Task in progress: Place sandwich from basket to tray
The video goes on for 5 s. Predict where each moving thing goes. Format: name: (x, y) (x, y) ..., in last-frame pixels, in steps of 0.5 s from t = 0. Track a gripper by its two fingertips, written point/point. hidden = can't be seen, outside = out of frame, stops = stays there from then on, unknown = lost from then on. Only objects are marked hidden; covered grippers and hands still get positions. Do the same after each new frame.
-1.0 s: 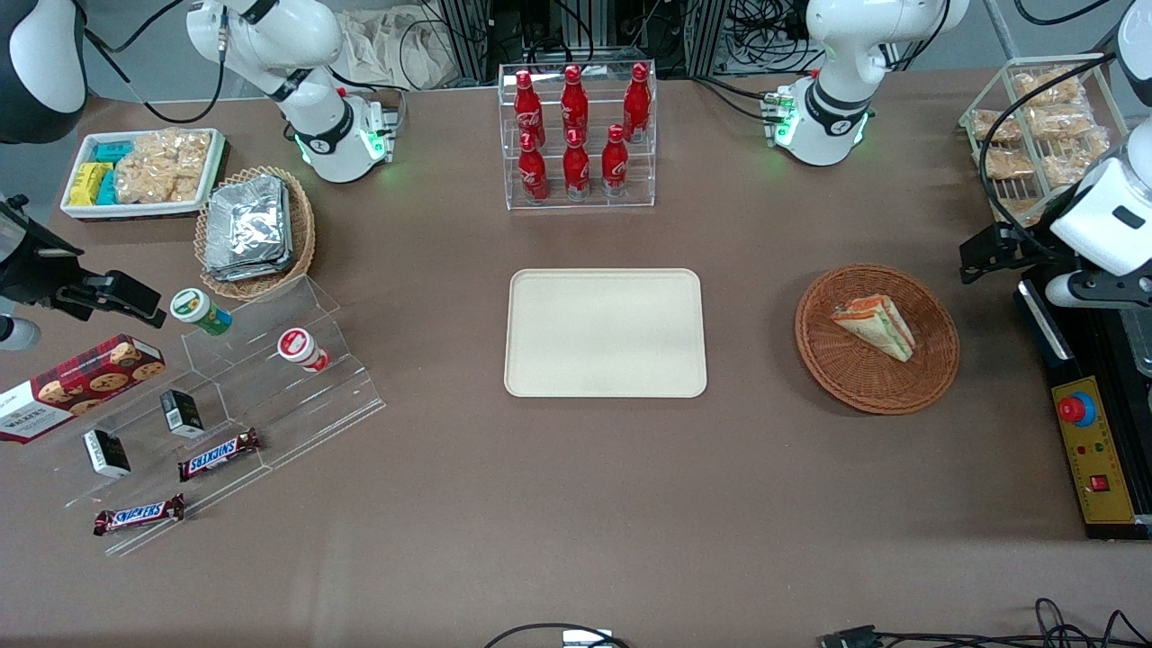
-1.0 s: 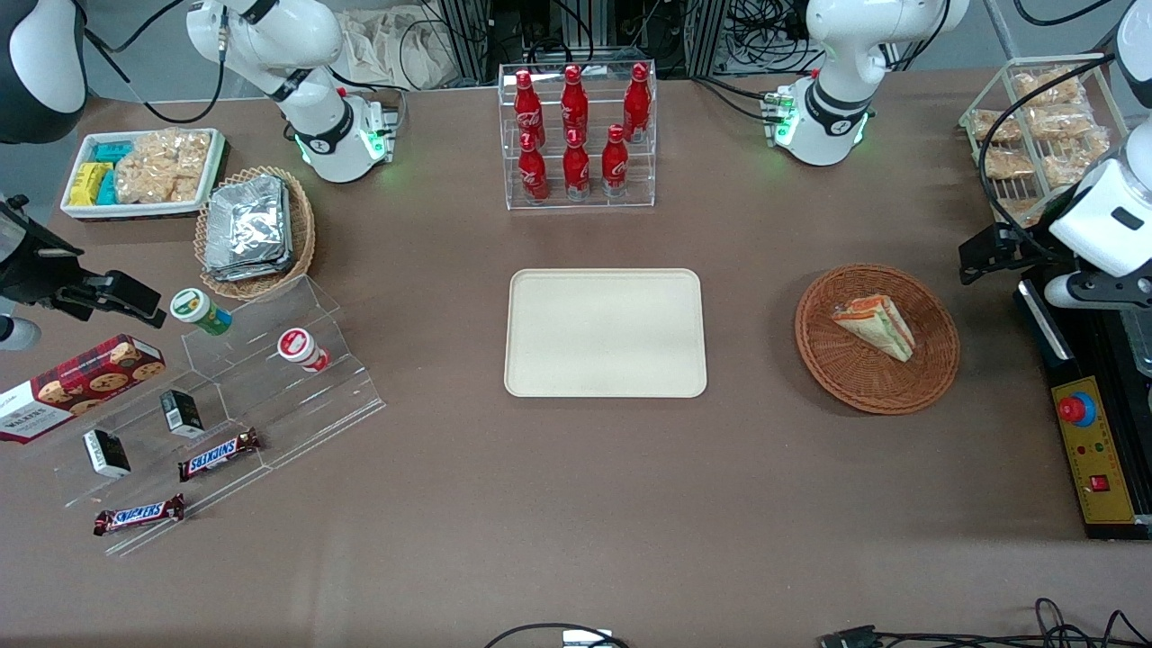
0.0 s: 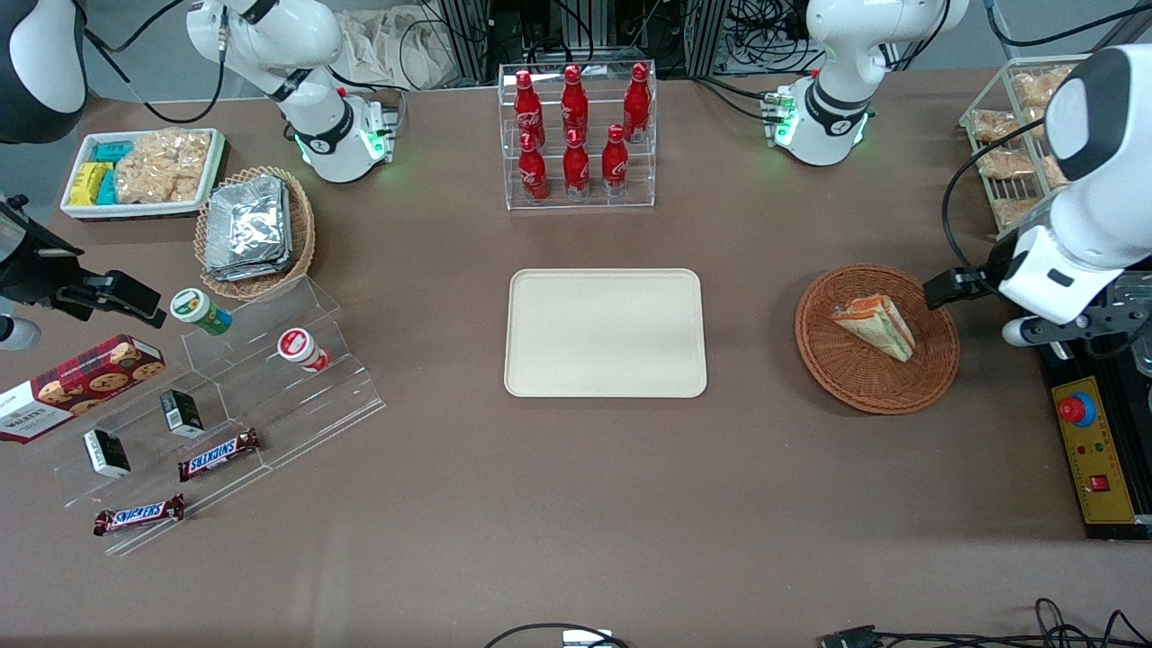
wrapped triangular sandwich: (877, 326) (877, 326) (877, 326) (877, 326) (877, 326) (877, 326) (877, 329) (889, 322) (900, 314) (873, 307) (794, 296)
gripper: (932, 304)/(997, 293) (903, 314)/(957, 296) (887, 323)/(932, 301) (878, 325)/(916, 300) (865, 330)/(900, 305) (860, 332)/(891, 310) (868, 327)/(878, 320) (882, 314)/(889, 310) (896, 298)/(905, 297) (875, 287)/(885, 289) (785, 274)/(795, 276)

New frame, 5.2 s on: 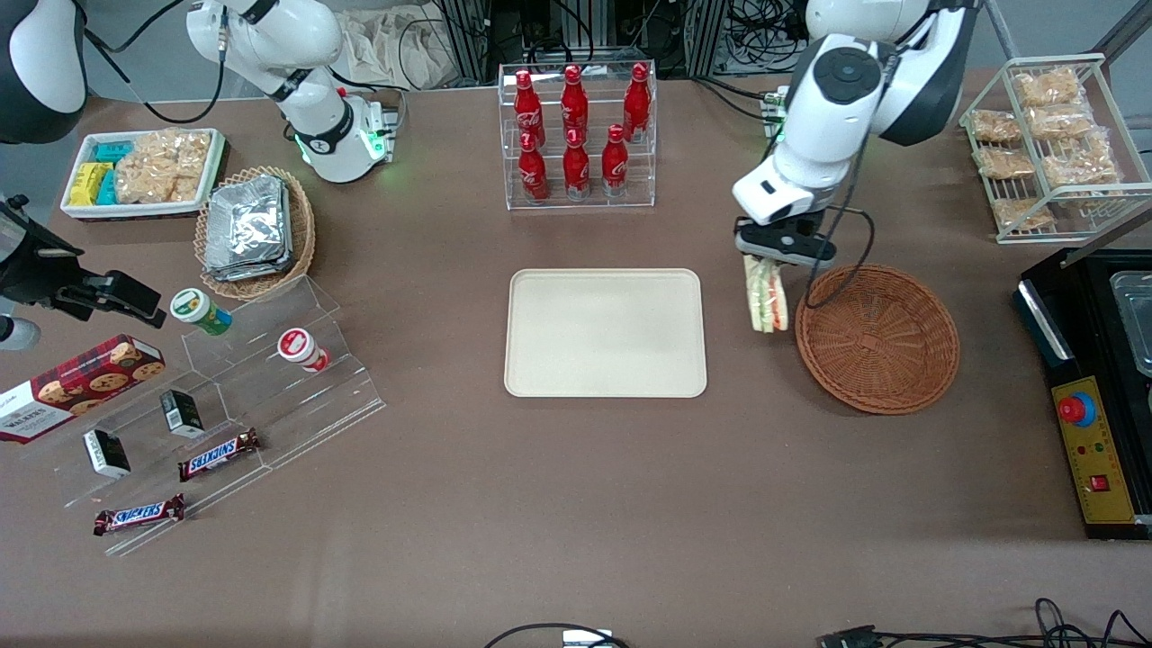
wrapped triangular sandwich: (765, 292) (697, 309) (669, 320) (666, 325) stops
gripper: (759, 271)/(769, 273) (690, 284)/(699, 287) (663, 292)/(671, 295) (662, 301)/(670, 304) (660, 314)/(668, 317) (648, 316)/(677, 323) (647, 326)/(697, 331) (704, 358)/(758, 352) (760, 377)/(818, 363) (787, 383)/(845, 367) (819, 377)/(879, 365)

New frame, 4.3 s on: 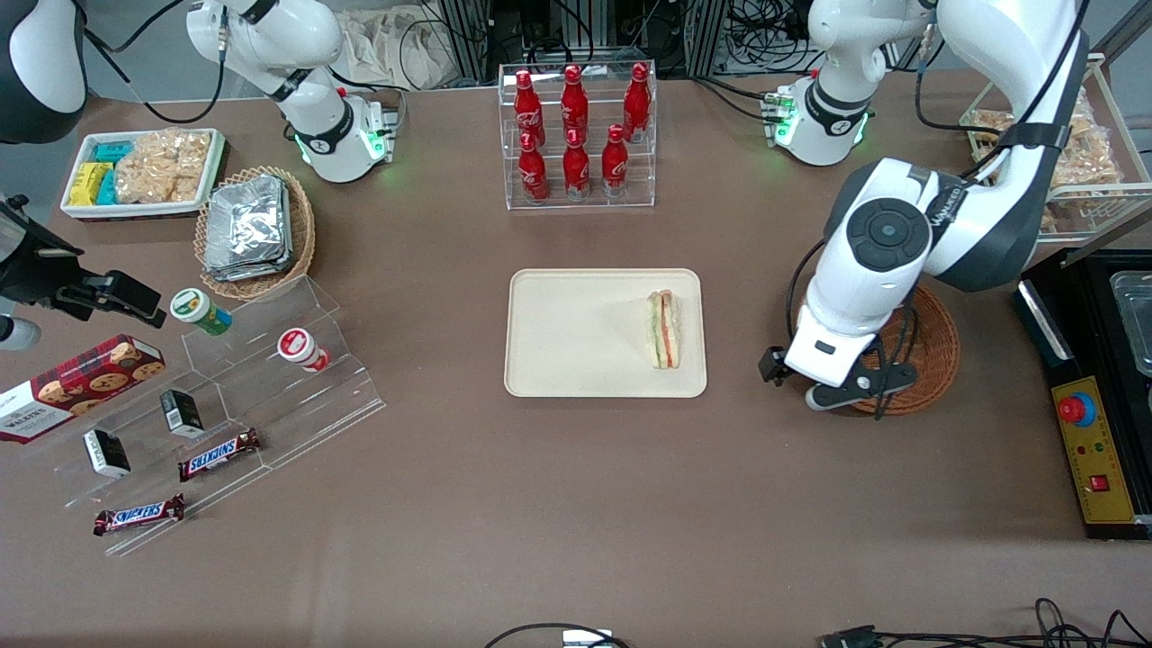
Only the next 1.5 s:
gripper: (780, 382)/(838, 366) (806, 379)/(865, 366) (863, 356)/(927, 348) (940, 302)/(1012, 303)

